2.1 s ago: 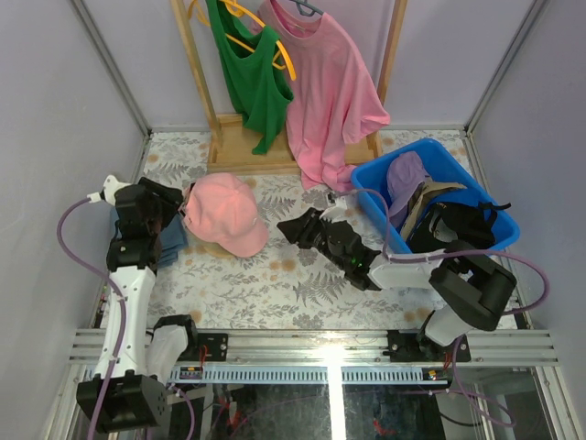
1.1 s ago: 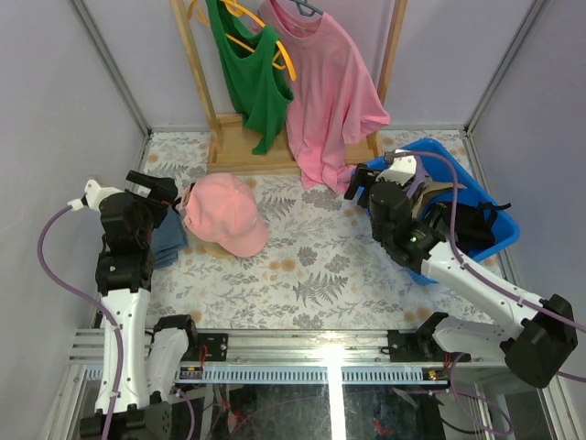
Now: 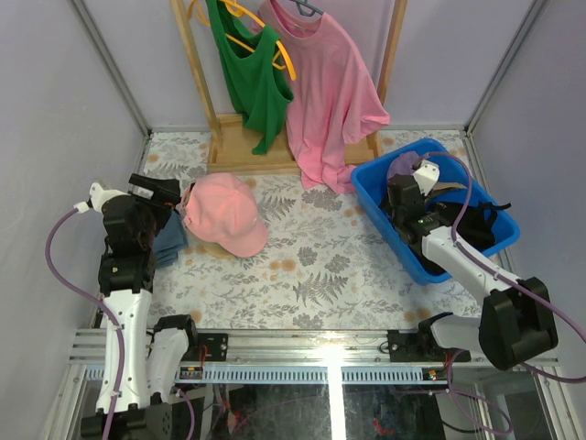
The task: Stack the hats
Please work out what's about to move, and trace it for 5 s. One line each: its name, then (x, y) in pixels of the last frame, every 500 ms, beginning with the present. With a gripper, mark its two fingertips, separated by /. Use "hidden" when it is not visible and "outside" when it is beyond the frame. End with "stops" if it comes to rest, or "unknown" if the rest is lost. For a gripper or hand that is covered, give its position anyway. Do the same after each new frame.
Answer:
purple cap: (406, 187) (407, 182) (412, 165) (384, 151) (330, 156) (299, 165) (276, 173) (256, 182) (244, 187) (236, 184) (227, 177)
robot's left gripper: (164, 206)/(178, 180) (166, 206)/(179, 180) (168, 205)/(183, 179) (185, 190)/(199, 169) (215, 179)/(220, 166) (227, 180)/(224, 169) (227, 181)/(216, 172) (216, 172)/(190, 169) (209, 170)/(188, 170) (199, 168)/(198, 168) (193, 159)/(193, 159)
robot's right gripper: (391, 199)/(406, 205) (404, 196)/(404, 196) (408, 180)/(408, 180) (391, 175)/(391, 175) (349, 184)/(349, 184) (322, 189)/(322, 189) (316, 195)/(316, 195) (301, 201)/(301, 201) (292, 204)/(292, 204) (286, 200)/(286, 201) (284, 194)/(279, 199)

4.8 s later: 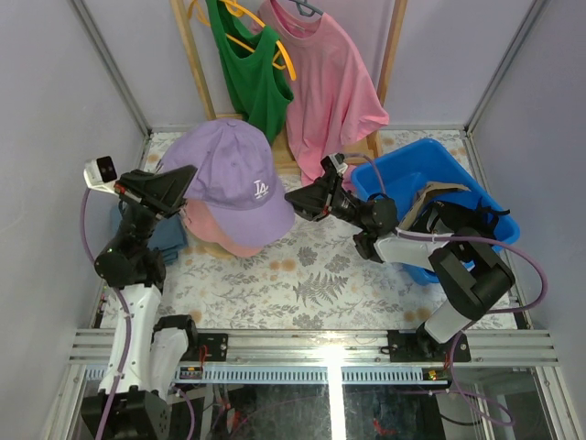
purple cap: (229, 180) (223, 172) (207, 161) (215, 156) (222, 151) (218, 153) (216, 153) (220, 150) (219, 158) (221, 174) (217, 180)
robot's left gripper: (194, 162)/(193, 162) (192, 145)/(192, 145) (194, 130)/(193, 130) (211, 124)/(211, 124) (212, 125)/(212, 125) (212, 125)/(212, 126) (210, 128)/(209, 129) (212, 138)/(212, 139) (216, 156)/(216, 157) (221, 172)/(221, 173) (214, 178)/(214, 178)
robot's right gripper: (285, 194)/(281, 198) (284, 197)/(280, 202) (276, 212)/(271, 218) (241, 229)/(236, 238) (235, 224)/(228, 233) (234, 224)/(228, 233) (239, 215)/(232, 224) (251, 202)/(249, 205) (265, 195)/(263, 197) (264, 194)/(263, 195) (262, 189)/(262, 190)

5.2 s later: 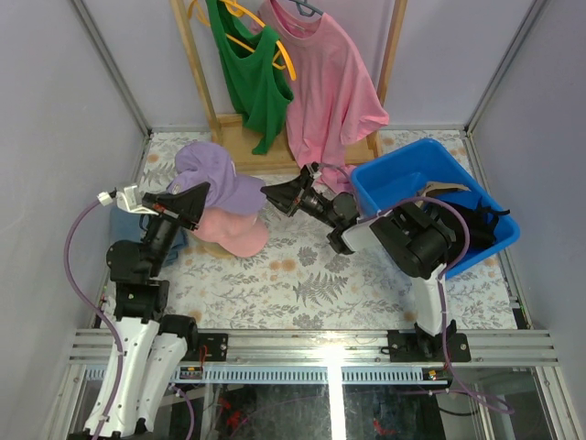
purple cap: (216, 181) (215, 184) (214, 187) (217, 191) (220, 194) (223, 198) (225, 203) (227, 207) stops
robot's left gripper: (209, 181)/(209, 181) (206, 190)/(206, 190) (201, 197)/(201, 197) (202, 203)/(203, 203) (208, 210)/(208, 210) (212, 214)/(212, 214) (215, 219)/(215, 219) (217, 223)/(217, 222) (211, 219)/(211, 219) stops
robot's right gripper: (261, 189)/(261, 189) (263, 191)/(263, 191) (264, 196)/(264, 196) (267, 200)/(267, 200) (271, 204)/(271, 205) (275, 211)/(275, 212) (277, 219)/(277, 219) (279, 224)/(279, 225) (291, 229)/(291, 229) (286, 222)/(286, 226) (272, 224)/(273, 231)

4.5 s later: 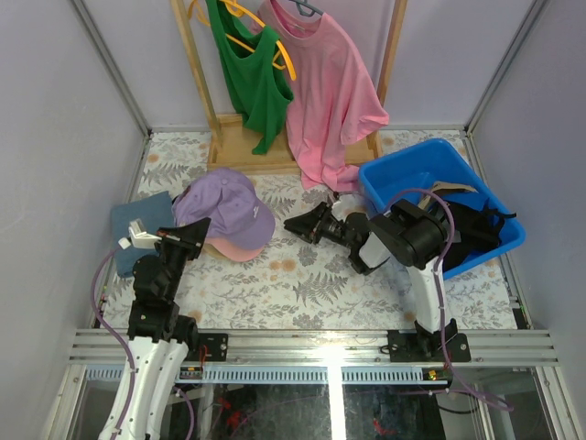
robot's left gripper: (209, 219)/(210, 218) (209, 219)/(209, 217) (208, 219)/(210, 217) (204, 222)/(207, 213) (178, 226)/(181, 209) (166, 212)/(174, 191) (171, 212)/(183, 190) (167, 201)/(184, 180) (173, 197)/(186, 183) (173, 199)/(184, 188) (178, 196)/(179, 195)
robot's right gripper: (284, 222)/(285, 226) (271, 224)/(272, 231) (265, 227)/(265, 230) (264, 227)/(264, 229) (265, 229)/(265, 230) (265, 232)/(265, 233) (263, 231)/(263, 233) (265, 230)/(266, 231) stops

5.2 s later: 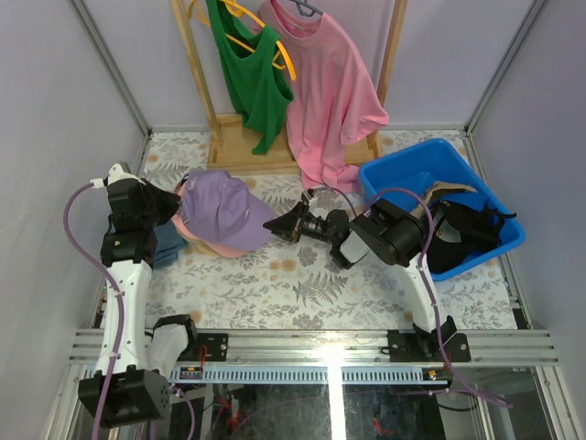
pink cap: (217, 216) (215, 216) (214, 216) (214, 216) (213, 215) (211, 212) (214, 208) (215, 206) (217, 205) (221, 202) (221, 202)
robot's right gripper: (264, 225)/(264, 226) (263, 225)/(263, 226) (263, 227)/(264, 229) (261, 231)/(261, 232) (256, 231)/(257, 233) (256, 230)/(257, 232) (270, 231)/(272, 236) (275, 232)/(278, 237) (280, 232)/(284, 236) (269, 196)/(275, 197) (253, 174)/(259, 175)

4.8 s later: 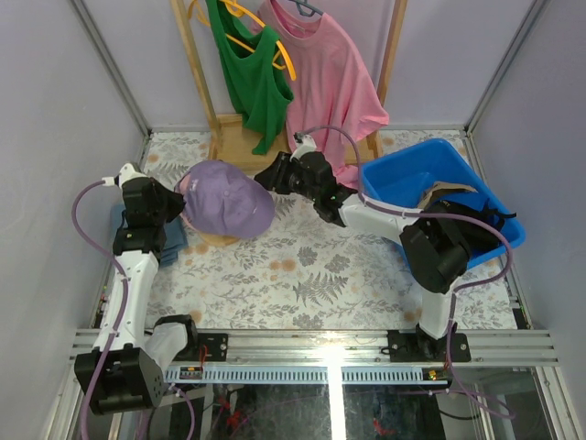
robot's left gripper: (183, 195)/(183, 195) (182, 194)/(183, 193) (178, 187)/(182, 183) (172, 189)/(180, 181) (166, 189)/(179, 176) (174, 179)/(188, 167) (238, 176)/(256, 173) (276, 190)/(294, 192) (283, 180)/(301, 182) stops
robot's right gripper: (257, 178)/(264, 179) (248, 181)/(255, 182) (249, 186)/(255, 188) (254, 180)/(261, 182) (268, 182)/(276, 183) (293, 196)/(305, 196) (357, 185)/(379, 189) (397, 193)/(418, 200) (404, 196)/(425, 203) (412, 195)/(429, 201) (418, 198)/(434, 204)

